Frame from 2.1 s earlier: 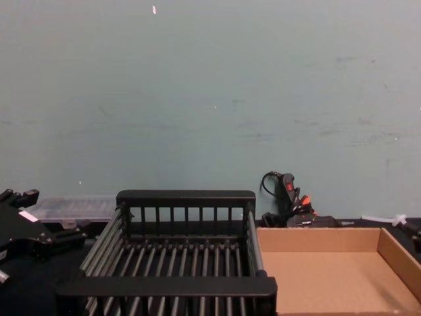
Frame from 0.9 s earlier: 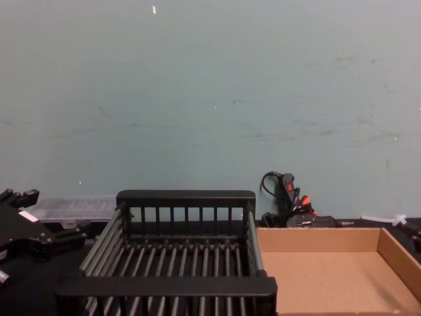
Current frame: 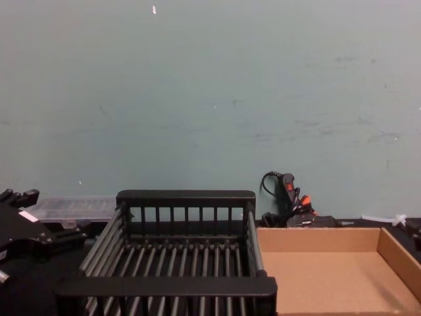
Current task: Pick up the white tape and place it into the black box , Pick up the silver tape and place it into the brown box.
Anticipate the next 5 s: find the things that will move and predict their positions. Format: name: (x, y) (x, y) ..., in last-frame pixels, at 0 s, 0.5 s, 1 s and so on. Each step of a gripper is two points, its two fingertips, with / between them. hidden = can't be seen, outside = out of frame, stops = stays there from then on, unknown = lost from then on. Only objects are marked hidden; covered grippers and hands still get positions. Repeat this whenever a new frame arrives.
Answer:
robot's right gripper: (409, 219)/outside (415, 211)/outside outside outside outside outside outside outside outside outside outside

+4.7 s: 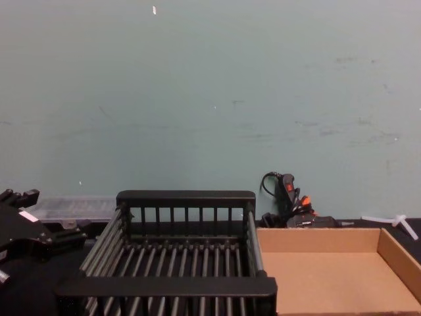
silver tape roll: hidden hidden hidden hidden hidden (375, 259) (353, 237) (341, 261) (341, 269) (342, 274) (344, 280)
robot's right gripper: outside outside outside outside (400, 278)/(409, 276) (385, 224)/(393, 221) (363, 213)/(370, 211) (351, 240)/(358, 238) (351, 247)/(358, 245) (341, 249)/(364, 243) (331, 252)/(375, 240)

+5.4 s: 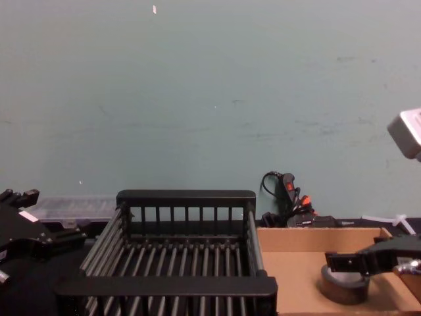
robot's right gripper: (331, 252)/(376, 239) (340, 255)/(387, 244) (342, 283)/(392, 268) outside/(377, 304) outside outside outside outside outside outside outside

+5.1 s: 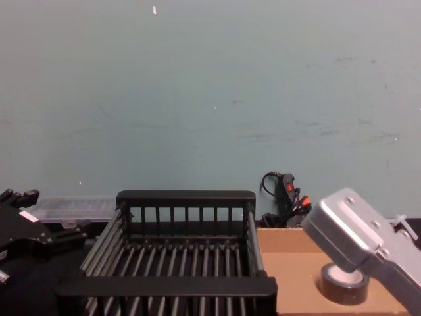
white tape roll: hidden hidden hidden hidden hidden hidden hidden (241, 250) (233, 236) (219, 214) (203, 208)
robot's right gripper: outside outside outside outside outside outside (265, 303)/(272, 299) (263, 240)/(269, 236) (262, 182)/(267, 179) (243, 170)/(248, 168) (223, 186)/(228, 184)

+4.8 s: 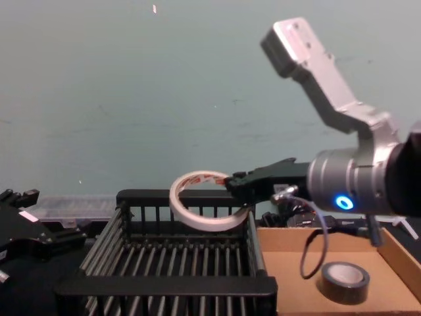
white tape roll: (210, 201) (200, 220) (202, 245) (209, 273) stops
robot's right gripper: (230, 178)/(235, 176) (220, 199)/(225, 197) (218, 208)/(223, 206) (212, 210)/(227, 204) (201, 215)/(236, 200) (197, 217)/(240, 198) (222, 193)/(266, 177) (299, 181)/(346, 165) (351, 208)/(398, 185) (365, 227)/(413, 199) (364, 226)/(412, 199)

